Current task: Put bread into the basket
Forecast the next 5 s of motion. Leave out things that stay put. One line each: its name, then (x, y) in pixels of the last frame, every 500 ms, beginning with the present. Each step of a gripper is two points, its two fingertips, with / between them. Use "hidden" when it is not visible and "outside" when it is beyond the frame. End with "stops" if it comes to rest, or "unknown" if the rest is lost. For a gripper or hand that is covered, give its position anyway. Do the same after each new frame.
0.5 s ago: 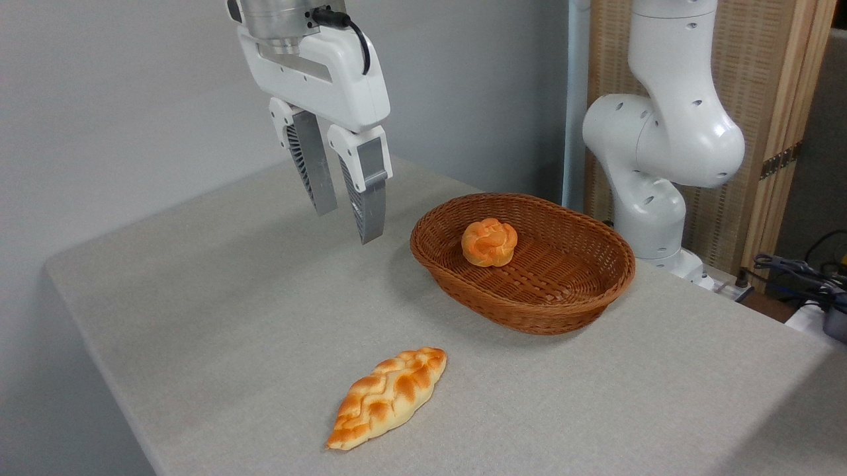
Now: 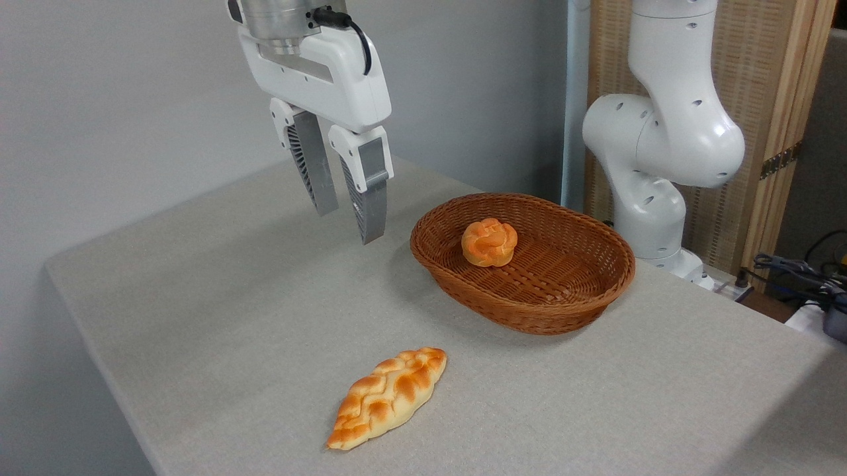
long braided bread: (388, 397) (388, 397) (388, 397) (388, 397) (388, 397) (388, 397) (388, 397) (387, 399) (390, 338) (440, 287) (520, 252)
robot gripper: (327, 213)/(372, 241) (346, 266)/(393, 297) (364, 319)/(414, 353) (371, 347)/(420, 383) (368, 359)/(417, 397) (371, 366)/(420, 402) (375, 373)/(423, 406) (384, 378)/(418, 400) (391, 319)/(421, 335) (440, 268)/(469, 282) (518, 233)/(546, 248)

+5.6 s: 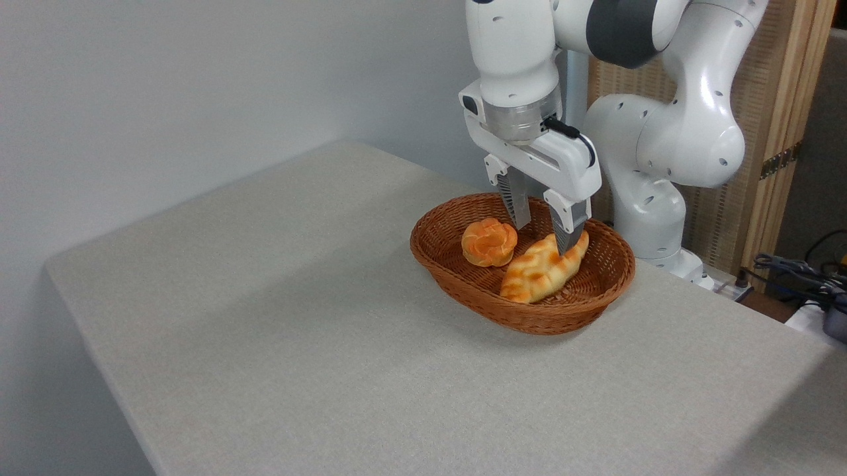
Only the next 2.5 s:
robot gripper: (521, 227)/(565, 254) (497, 211)/(543, 240) (401, 206)/(446, 239) (327, 208)/(372, 243) (321, 214)/(369, 246) (324, 217)/(372, 247)

